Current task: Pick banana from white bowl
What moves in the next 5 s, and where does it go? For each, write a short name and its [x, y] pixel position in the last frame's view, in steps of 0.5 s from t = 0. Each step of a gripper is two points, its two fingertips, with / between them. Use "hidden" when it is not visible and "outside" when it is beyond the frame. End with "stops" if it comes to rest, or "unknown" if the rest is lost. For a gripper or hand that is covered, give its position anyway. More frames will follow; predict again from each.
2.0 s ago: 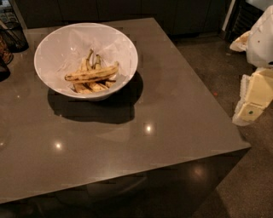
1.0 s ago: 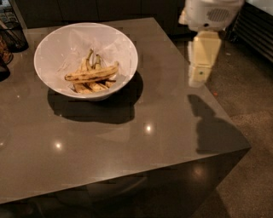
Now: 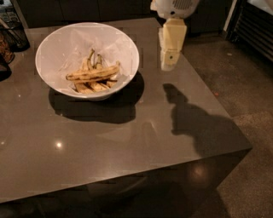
robot gripper: [167, 69]/[153, 9] [153, 62]/[138, 7] [149, 65]/[134, 11] [144, 68]/[130, 18] [138, 65]/[125, 26] [131, 63]/[119, 33] [126, 63]/[114, 39] [121, 66]/[110, 42] [117, 69]/[107, 46] [115, 73]/[106, 51] [114, 79]/[105, 57]

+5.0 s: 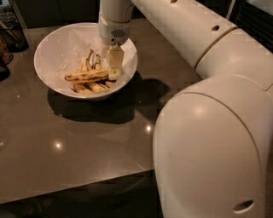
spotted yellow banana: [93, 75] [93, 74] [93, 74] [94, 74] [94, 74] [93, 73] [92, 72] [92, 70] [92, 69] stops
robot gripper: [114, 79]/[105, 57] [112, 81]/[104, 60] [112, 81]/[105, 63] [111, 81]/[106, 66] [111, 81]/[106, 67] [109, 75]/[105, 67] [106, 71]/[102, 63] [104, 69]/[100, 61] [102, 67]/[98, 59] [100, 66]/[96, 58] [100, 65]/[96, 57]

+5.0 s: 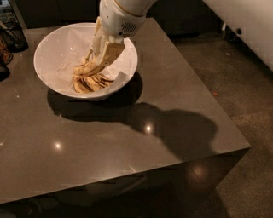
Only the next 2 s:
spotted yellow banana: [92, 67] [92, 70] [91, 71] [89, 74] [89, 86]
robot gripper: [100, 65]/[96, 57] [99, 70]/[95, 60] [96, 71]/[93, 60] [93, 75]/[91, 63] [93, 89]/[93, 75]

